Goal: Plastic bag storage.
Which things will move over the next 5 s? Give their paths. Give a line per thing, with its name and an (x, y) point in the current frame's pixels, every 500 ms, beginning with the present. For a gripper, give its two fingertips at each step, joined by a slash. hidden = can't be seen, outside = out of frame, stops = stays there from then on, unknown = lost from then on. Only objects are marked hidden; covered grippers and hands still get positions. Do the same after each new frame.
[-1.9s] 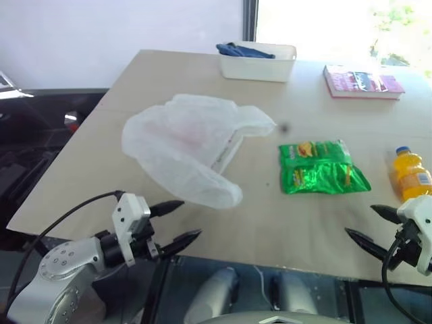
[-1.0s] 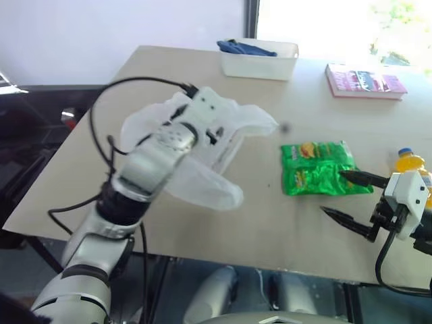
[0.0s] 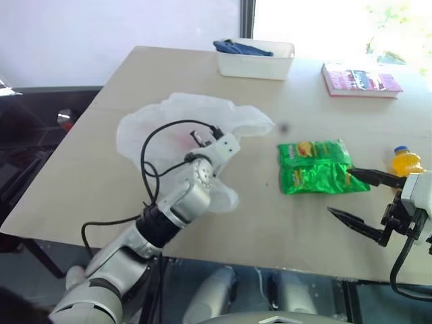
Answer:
white plastic bag: (189, 145) (187, 128) (226, 122) (208, 142) (213, 130) (209, 125) (206, 124) (217, 127) (217, 130) (220, 135) (221, 137)
green snack packet: (319, 168) (319, 168) (316, 167) (306, 162) (294, 144) (278, 153) (270, 158) (258, 148) (255, 144) (207, 138) (198, 139)
orange juice bottle: (413, 176) (413, 176) (411, 173) (399, 167) (403, 168) (406, 170) (407, 170) (405, 170) (404, 169) (396, 165) (395, 164)
left gripper: (205, 140)/(211, 144) (184, 72)/(188, 74) (240, 51)/(243, 53) (208, 98)/(211, 101) (207, 87)/(210, 90) (221, 79)/(223, 81) (218, 80)/(221, 82) (223, 79)/(226, 82) (232, 80)/(234, 83) (241, 88)/(243, 91) (235, 94)/(238, 97)
right gripper: (346, 170)/(327, 207) (335, 156)/(311, 180) (348, 172)/(335, 182) (327, 173)/(324, 176) (312, 161)/(310, 165) (306, 176)/(304, 179) (304, 181)/(302, 184) (292, 172)/(290, 175) (278, 162)/(276, 165) (224, 130)/(222, 133) (243, 122)/(231, 138)

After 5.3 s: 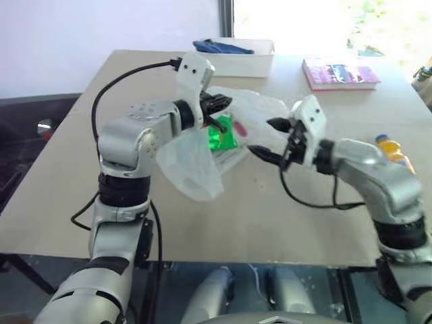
white plastic bag: (221, 137) (224, 138) (224, 138) (219, 135) (214, 134) (210, 136) (208, 136) (205, 137) (203, 138) (204, 134) (204, 130)
orange juice bottle: (396, 164) (398, 166) (397, 168) (318, 160) (248, 146) (220, 133) stops
left gripper: (229, 97)/(232, 100) (232, 101)/(235, 104) (232, 101)/(234, 104) (230, 89)/(232, 91) (223, 86)/(225, 88) (212, 92)/(214, 94) (210, 93)/(213, 95) (206, 96)/(210, 100) (203, 118)/(209, 126) (219, 193)/(231, 208) (240, 175)/(258, 182)
right gripper: (266, 122)/(247, 146) (358, 137)/(338, 158) (399, 153)/(381, 169) (326, 153)/(307, 171) (266, 133)/(246, 154) (249, 107)/(229, 131) (269, 94)/(247, 113) (272, 90)/(259, 100) (269, 90)/(265, 92) stops

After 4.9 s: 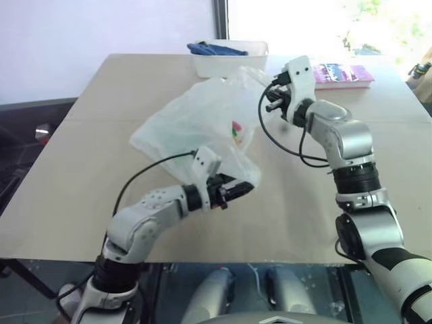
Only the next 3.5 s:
white plastic bag: (204, 130) (201, 129) (198, 126) (210, 101) (245, 57) (273, 55) (275, 123) (294, 132)
green snack packet: (194, 142) (193, 142) (192, 142) (207, 121) (244, 77) (271, 69) (275, 113) (290, 113)
orange juice bottle: (217, 132) (215, 132) (212, 131) (226, 110) (267, 64) (296, 58) (298, 114) (315, 118)
left gripper: (238, 178)/(254, 186) (241, 162)/(254, 167) (243, 146)/(250, 148) (211, 84)/(214, 86) (179, 32)/(182, 32) (177, 31)/(180, 33) (201, 134)/(207, 138) (161, 167)/(186, 178)
right gripper: (269, 92)/(266, 95) (271, 92)/(268, 95) (273, 92)/(270, 95) (301, 72)/(298, 75) (362, 27)/(358, 28) (386, 29)/(383, 30) (343, 151)/(333, 157) (369, 183)/(341, 205)

